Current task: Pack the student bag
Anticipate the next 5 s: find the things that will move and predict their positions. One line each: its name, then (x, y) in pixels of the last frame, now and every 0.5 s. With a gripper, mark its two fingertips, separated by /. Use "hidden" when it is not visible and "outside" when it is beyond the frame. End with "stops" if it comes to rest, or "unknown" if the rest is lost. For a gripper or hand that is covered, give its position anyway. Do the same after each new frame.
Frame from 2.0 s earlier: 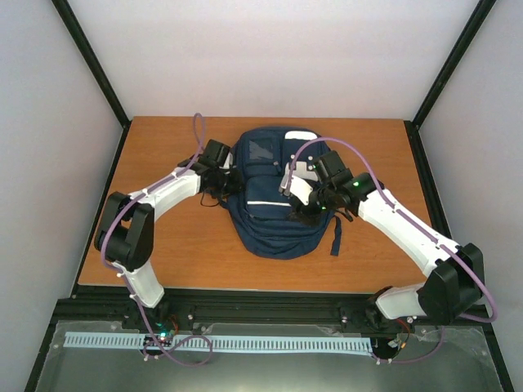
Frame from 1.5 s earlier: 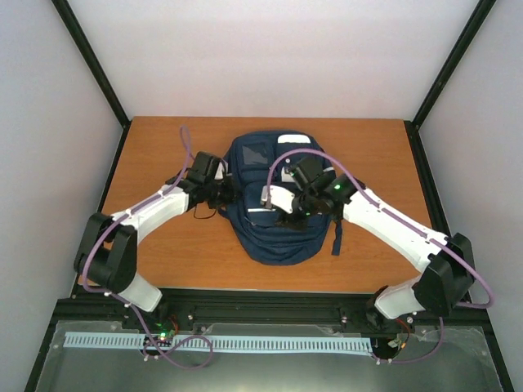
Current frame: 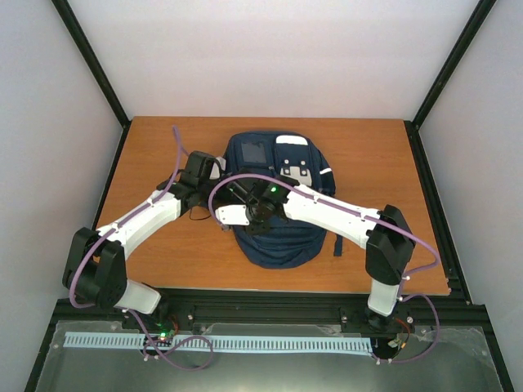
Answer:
robot's left gripper: (240, 193)/(241, 192) (240, 193)/(241, 193) (240, 197)/(241, 196) (241, 200)/(242, 199) (242, 201)/(243, 200) (240, 204)/(241, 204) (243, 215)/(244, 214) (239, 225)/(248, 222) (249, 229)/(259, 226) (256, 230)/(258, 229) (256, 229)/(258, 229)
robot's right gripper: (246, 226)/(245, 221) (249, 227)/(249, 225) (261, 240)/(261, 240) (276, 244)/(276, 244) (294, 244)/(294, 242) (314, 259)/(314, 250) (302, 247)/(303, 244) (302, 248)/(303, 241) (301, 243)/(303, 237) stops

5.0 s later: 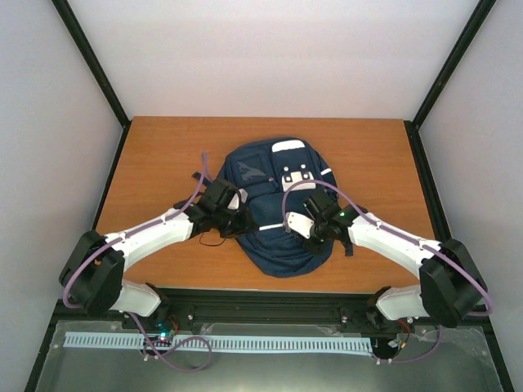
navy blue backpack: (279, 207) (278, 208) (278, 209) (272, 207) (265, 205) (260, 204) (260, 204) (260, 204) (264, 200) (276, 193) (283, 192)
robot's left gripper: (256, 229)/(258, 229) (254, 226)/(256, 225) (251, 226)/(252, 225) (224, 210)/(230, 208) (210, 217)/(223, 210) (231, 235)/(243, 226) (242, 233)/(245, 231) (244, 232)/(245, 232) (248, 231)/(249, 231) (284, 220)/(286, 219) (253, 192)/(281, 193)
robot's right gripper: (303, 241)/(303, 241) (324, 242)/(324, 242) (336, 238)/(336, 238) (311, 234)/(311, 234) (289, 242)/(289, 242) (287, 244)/(287, 244) (287, 244)/(287, 244) (296, 235)/(296, 235) (300, 228)/(306, 214) (310, 205)/(329, 183) (313, 183)/(334, 162)

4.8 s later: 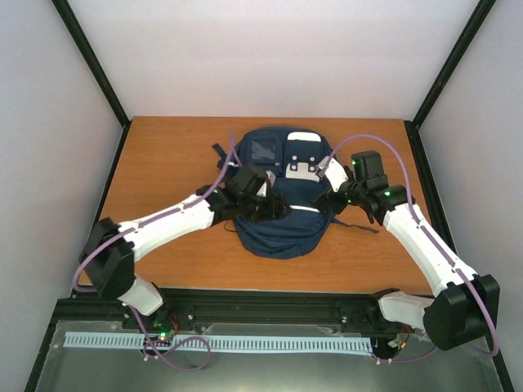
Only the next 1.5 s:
robot's left gripper: (273, 214)/(291, 211) (203, 159)/(237, 158) (176, 177)/(210, 178) (173, 187)/(205, 189)
robot's right gripper: (310, 200)/(330, 179) (336, 122)/(369, 103) (342, 174)/(373, 170) (343, 170)/(374, 167)

